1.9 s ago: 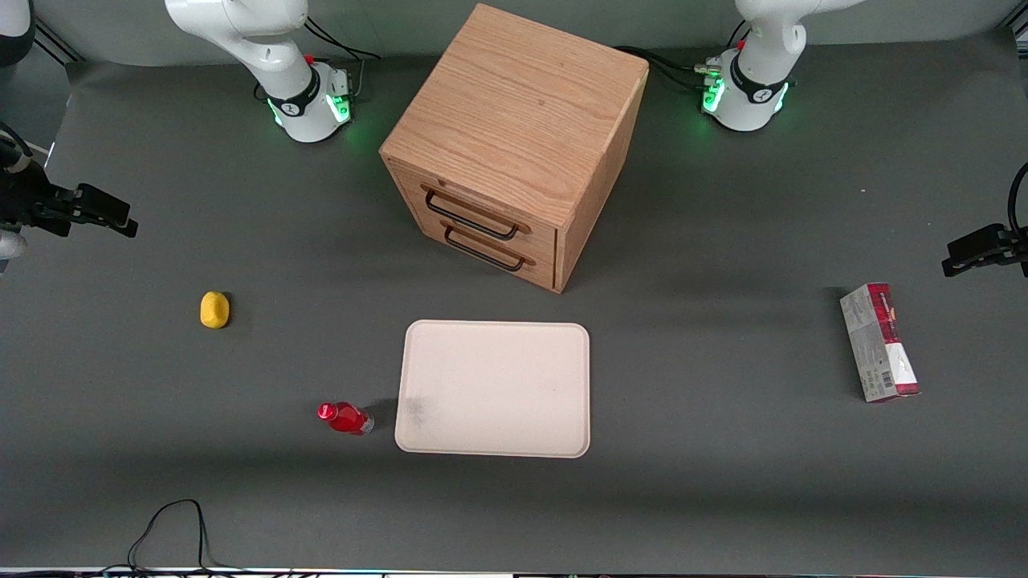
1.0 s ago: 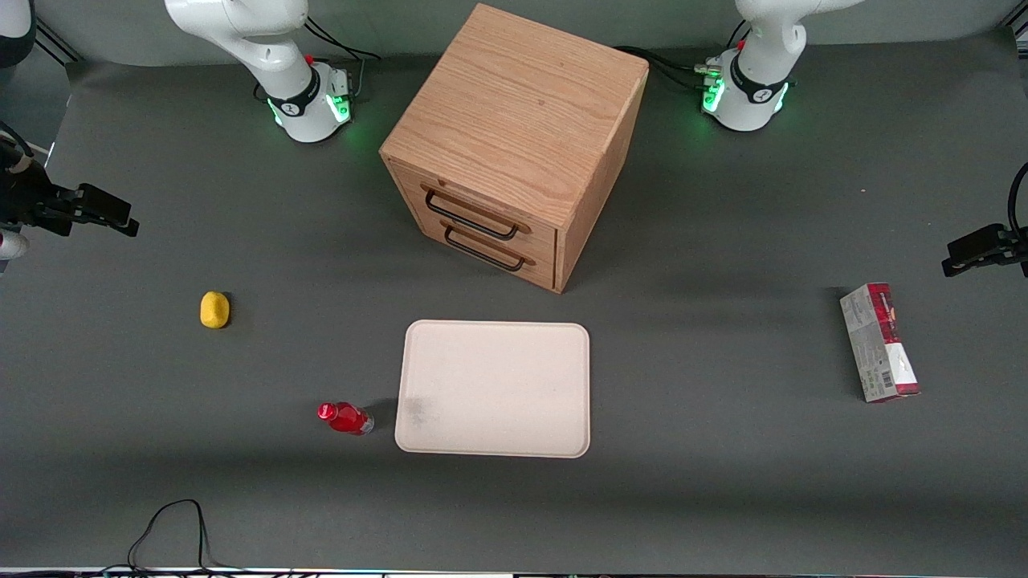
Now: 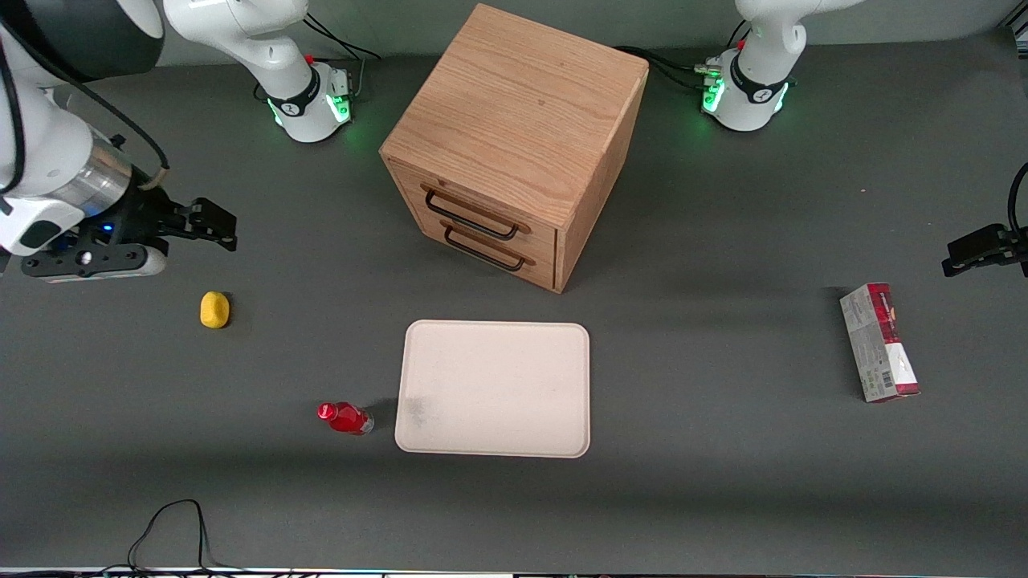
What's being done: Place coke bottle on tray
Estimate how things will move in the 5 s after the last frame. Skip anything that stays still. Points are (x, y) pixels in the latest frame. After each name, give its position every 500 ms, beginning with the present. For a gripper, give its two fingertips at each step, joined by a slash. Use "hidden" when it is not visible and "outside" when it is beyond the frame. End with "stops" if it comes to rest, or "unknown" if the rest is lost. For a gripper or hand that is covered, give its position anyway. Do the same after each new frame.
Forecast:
red coke bottle: (345, 417) (345, 417) (345, 417) (345, 417) (345, 417) (345, 417) (345, 417) (343, 417) (335, 417) (304, 388) (306, 364)
gripper: (171, 251)/(234, 246) (194, 299)/(259, 292) (236, 363)/(296, 356) (269, 390)/(326, 383) (295, 410)/(348, 403) (310, 423)/(359, 417) (313, 420)/(362, 415) (324, 421)/(351, 417) (319, 420)/(336, 419) (273, 388)/(293, 386) (253, 361)/(274, 358)

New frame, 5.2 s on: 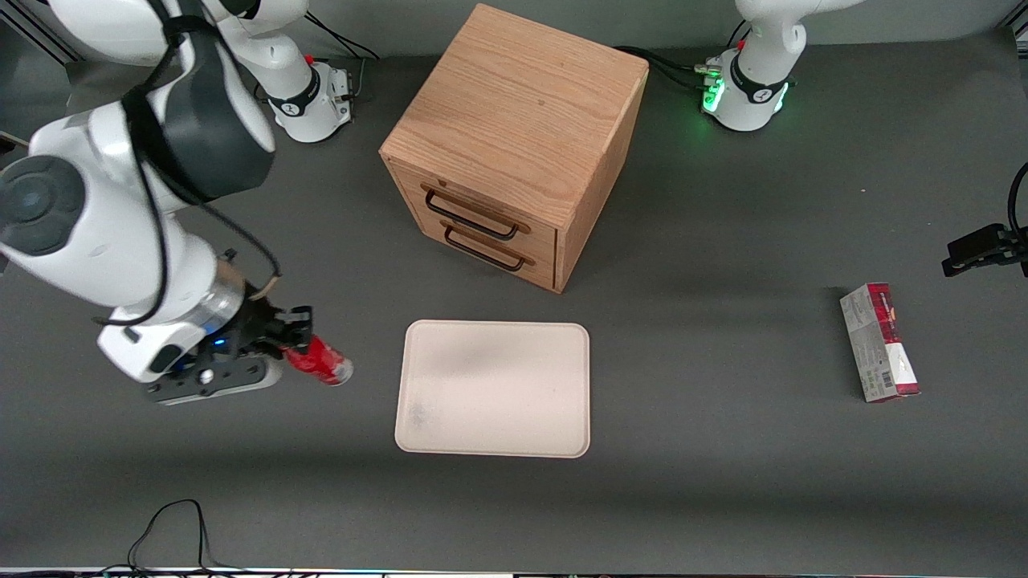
red coke bottle: (318, 360) (384, 349) (403, 377) (415, 396) stops
gripper: (282, 353)/(303, 349) (352, 340)/(373, 335) (384, 384)/(402, 380) (400, 399)/(417, 395) (393, 403)/(424, 397) (353, 391)/(407, 381) (288, 336)/(350, 327) (176, 292)/(238, 293) (102, 256)/(161, 257) (73, 239)/(133, 238) (71, 238)/(131, 237)

